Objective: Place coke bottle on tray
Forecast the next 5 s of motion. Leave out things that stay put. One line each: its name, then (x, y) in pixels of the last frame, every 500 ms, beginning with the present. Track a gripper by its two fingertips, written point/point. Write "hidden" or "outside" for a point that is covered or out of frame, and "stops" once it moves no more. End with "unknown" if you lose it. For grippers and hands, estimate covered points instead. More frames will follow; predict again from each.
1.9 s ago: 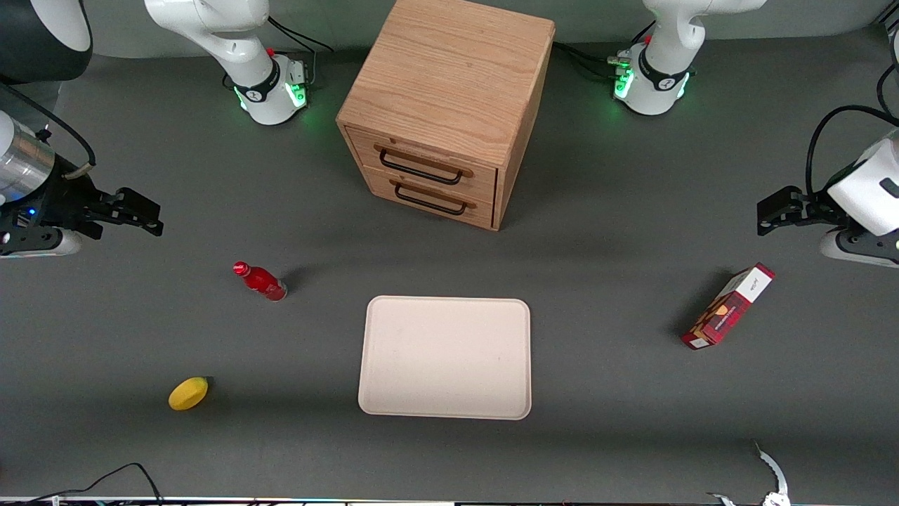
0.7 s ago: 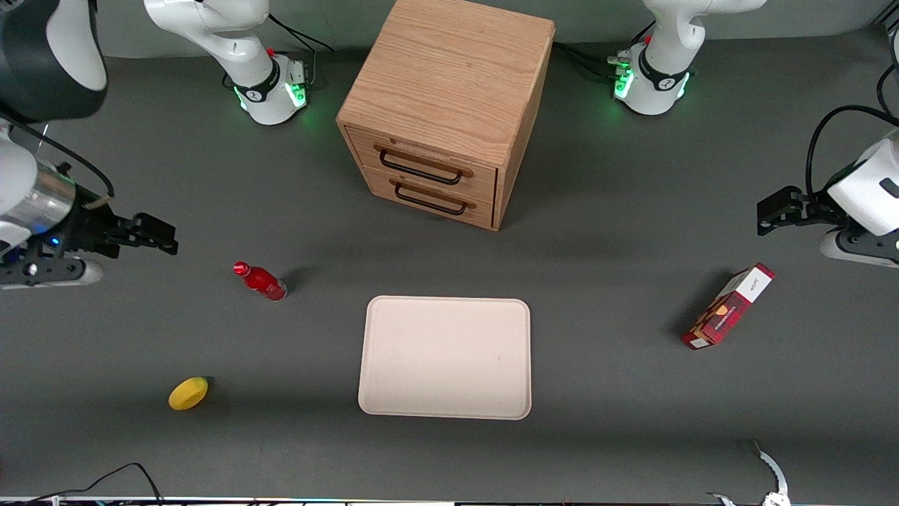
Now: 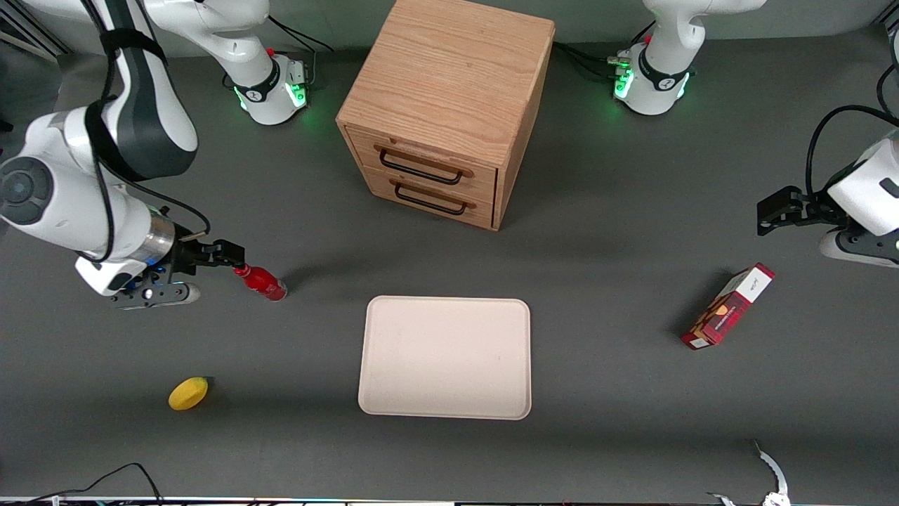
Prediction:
red coke bottle: (261, 281) (261, 281) (261, 281) (261, 281) (261, 281) (258, 282) (242, 277) (215, 267) (215, 267) (276, 289) (337, 316)
gripper: (197, 270)/(242, 265) (219, 268)/(260, 264) (226, 270)/(264, 265) (227, 270)/(265, 264) (230, 272)/(260, 267) (235, 272)/(253, 270) (235, 274)/(249, 272) (193, 266)/(210, 264) (163, 246)/(182, 243) (237, 265)/(255, 262) (319, 307)/(336, 303)

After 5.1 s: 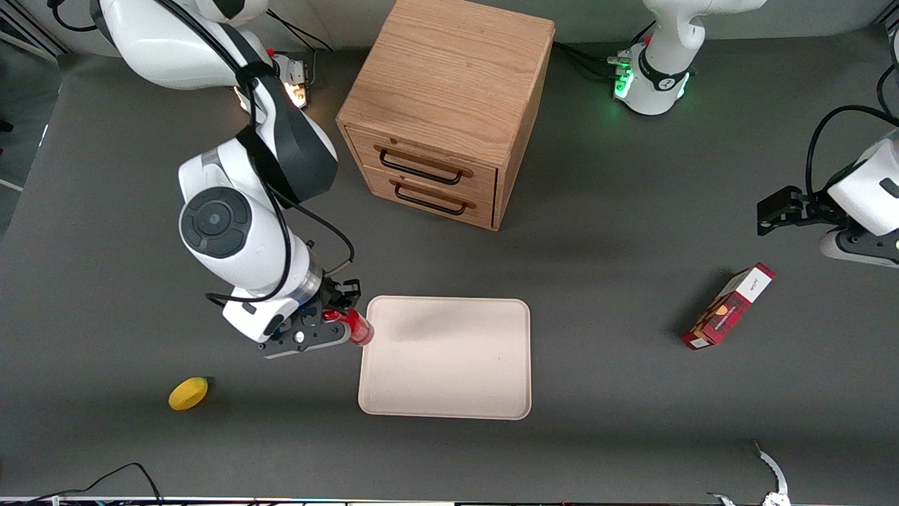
red coke bottle: (353, 325) (367, 351) (375, 365) (377, 370) stops
gripper: (328, 315)/(345, 311) (343, 344)/(359, 341) (357, 352)/(372, 349) (357, 360)/(371, 357) (359, 360)/(373, 357) (352, 362)/(379, 357) (342, 364)/(385, 355) (322, 356)/(368, 347) (243, 309)/(294, 303) (148, 284)/(201, 279) (112, 259)/(165, 255)

